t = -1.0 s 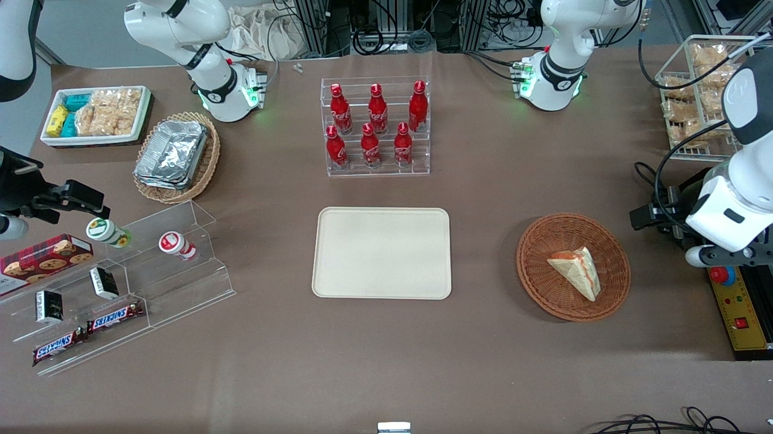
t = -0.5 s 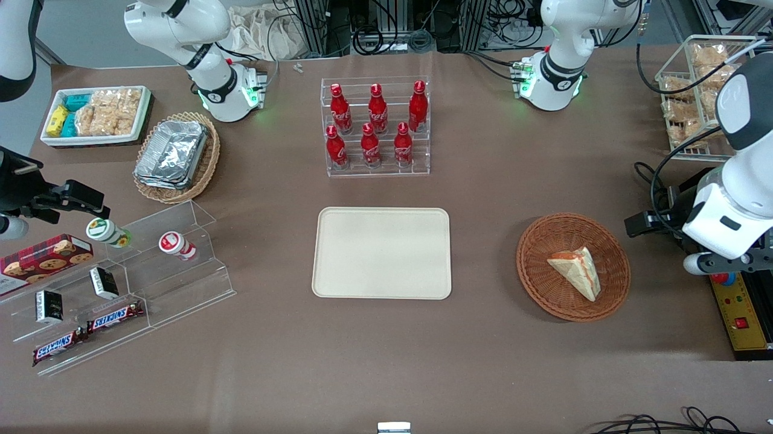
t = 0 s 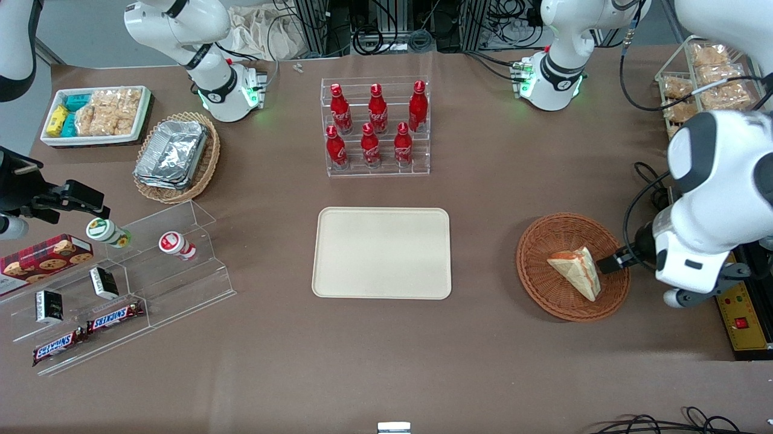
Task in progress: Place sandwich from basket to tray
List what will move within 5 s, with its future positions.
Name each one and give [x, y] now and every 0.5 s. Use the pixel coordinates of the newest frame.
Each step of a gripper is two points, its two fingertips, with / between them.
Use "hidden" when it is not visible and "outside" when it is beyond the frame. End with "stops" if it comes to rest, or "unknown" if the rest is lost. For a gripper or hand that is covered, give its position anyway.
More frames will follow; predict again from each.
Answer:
gripper: [607, 273]/[644, 254] [591, 287]/[620, 263] [578, 296]/[603, 272] [572, 293]/[596, 269] [569, 286]/[592, 263] [573, 293]/[596, 269] [577, 286]/[603, 264] [571, 281]/[597, 259] [566, 286]/[588, 265] [573, 284]/[581, 274] [582, 286]/[587, 280]

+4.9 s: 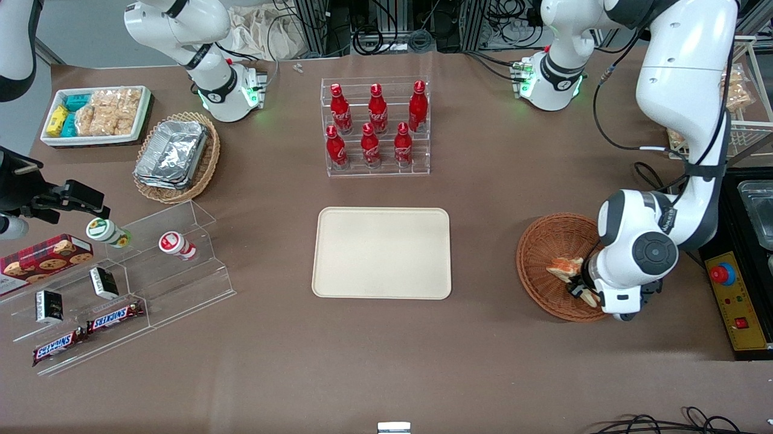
triangular sandwich: [576, 277] [592, 260] [557, 248] hidden hidden hidden hidden hidden [425, 251] stops
gripper: [577, 286]/[584, 278] [600, 270]/[606, 265] [569, 257]/[577, 253] [487, 253]/[496, 251] [448, 255]/[456, 254] [430, 256]/[437, 255] [430, 255]/[436, 255] [417, 250]/[436, 251] [416, 258]/[448, 258] [458, 276]/[495, 270] [543, 270]/[582, 260]

